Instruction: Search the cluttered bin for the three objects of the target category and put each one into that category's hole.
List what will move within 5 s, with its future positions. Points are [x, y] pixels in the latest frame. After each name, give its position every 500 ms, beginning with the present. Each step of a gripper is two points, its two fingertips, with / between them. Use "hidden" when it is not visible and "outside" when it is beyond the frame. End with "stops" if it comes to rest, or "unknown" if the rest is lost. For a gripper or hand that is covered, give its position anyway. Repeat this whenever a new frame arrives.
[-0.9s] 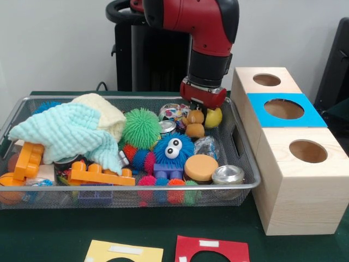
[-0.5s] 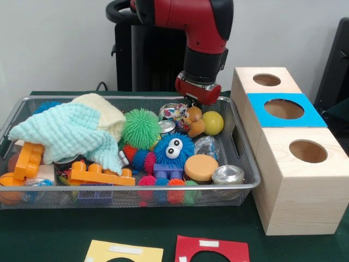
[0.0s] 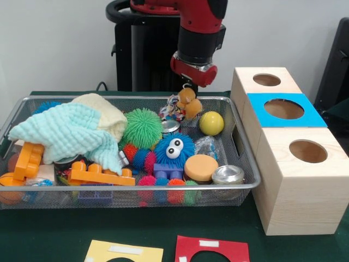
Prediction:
small brown teddy bear: [189, 103] [183, 102] [176, 104] [171, 101] [166, 105] [183, 100] [250, 90] [285, 91] [294, 110] [302, 130] [313, 133]
crumpled multicolored wrapper: [173, 109] [172, 108] [175, 114] [176, 119] stops
gripper: [186, 104]/[186, 104] [183, 103]/[183, 103] [176, 104]/[176, 104] [174, 102]/[174, 102] [170, 105]/[170, 105] [186, 101]/[186, 101] [250, 91]/[250, 91] [287, 89]/[287, 89] [285, 109]/[285, 109] [295, 131]/[295, 131] [312, 132]/[312, 132]

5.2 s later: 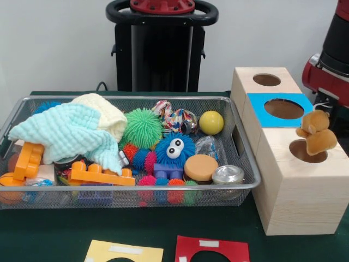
small brown teddy bear: [317, 133] [309, 139] [305, 141] [307, 138] [306, 134] [306, 134] [306, 134] hidden hidden hidden hidden
gripper: [313, 132]/[313, 132] [304, 138]/[304, 138] [299, 143]/[299, 143] [304, 138]/[304, 138] [305, 134]/[305, 134] [305, 134]/[305, 134] [304, 135]/[304, 135] [307, 139]/[290, 127] [308, 140]/[290, 127] [310, 139]/[291, 126] [304, 128]/[284, 114]

